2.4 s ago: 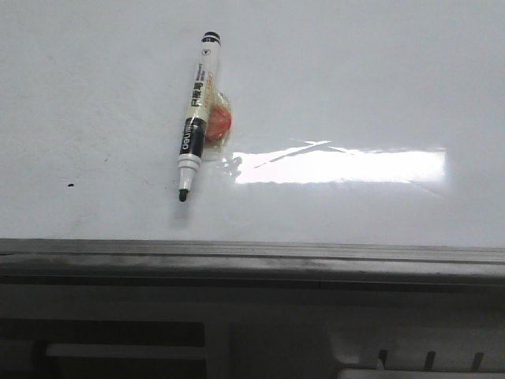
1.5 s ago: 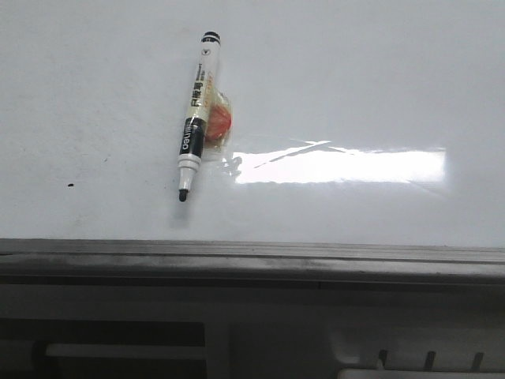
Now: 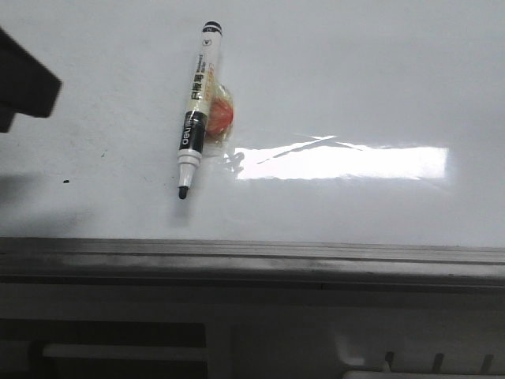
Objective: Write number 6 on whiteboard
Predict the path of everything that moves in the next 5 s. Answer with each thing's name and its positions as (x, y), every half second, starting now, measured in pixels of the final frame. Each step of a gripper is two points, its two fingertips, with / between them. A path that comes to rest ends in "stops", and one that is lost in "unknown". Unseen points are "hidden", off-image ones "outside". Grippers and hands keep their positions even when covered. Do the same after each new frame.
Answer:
whiteboard marker with taped red magnet: (199, 110) (199, 110) (213, 107) (289, 111) (308, 118) (306, 122) (327, 36) hidden (412, 17) (390, 67) (419, 122)
left gripper: (54, 101)/(6, 125) (188, 130)/(133, 143) (216, 157)/(176, 149) (233, 190)/(220, 137) (235, 205)/(230, 139) (229, 216)/(221, 146) (189, 39)/(170, 16) outside outside outside outside
right gripper: outside outside outside (500, 51)/(485, 6) (318, 140)/(309, 102) (270, 134)/(276, 103) (331, 32)/(335, 4) outside (412, 14)/(418, 2) (383, 66)/(389, 48) (413, 119)/(418, 99)

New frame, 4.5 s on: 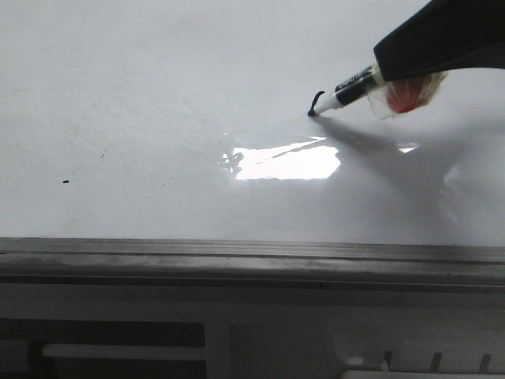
whiteboard marker with taped red magnet: (388, 71) (423, 122) (437, 121) (400, 108) (384, 110) (396, 83) (446, 11) (398, 39) (360, 75) (352, 89) (343, 94)
left gripper: outside outside outside outside outside outside outside (251, 77)/(233, 39) (325, 142)/(295, 95) (332, 167)/(307, 109) (326, 169)/(304, 111)
right gripper: (381, 69)/(387, 51) (416, 120)/(422, 100) (431, 118)/(436, 98) (393, 103)/(398, 85) (377, 104)/(383, 85) (391, 76)/(397, 56) outside (401, 41)/(398, 8) (368, 73)/(357, 34) (366, 86)/(352, 45) (346, 66)/(338, 23)

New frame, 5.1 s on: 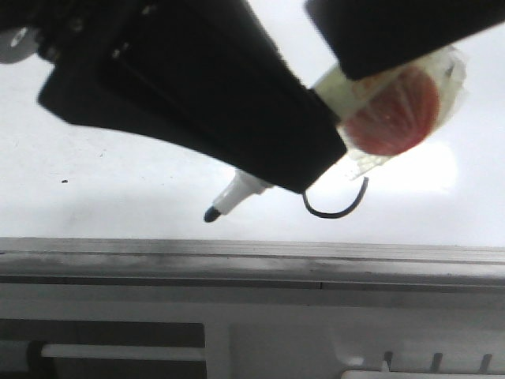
whiteboard marker with taped red magnet: (342, 94) (320, 81) (229, 39) (211, 85) (218, 89) (219, 93) (219, 96) (219, 96) (219, 96) (222, 96) (224, 96)
left gripper: (325, 169)/(304, 111) (305, 150)/(284, 111) (246, 81)/(209, 85) (226, 127)/(192, 135) (235, 129)/(200, 138) (248, 126)/(216, 135) (265, 120)/(237, 130) outside outside outside outside

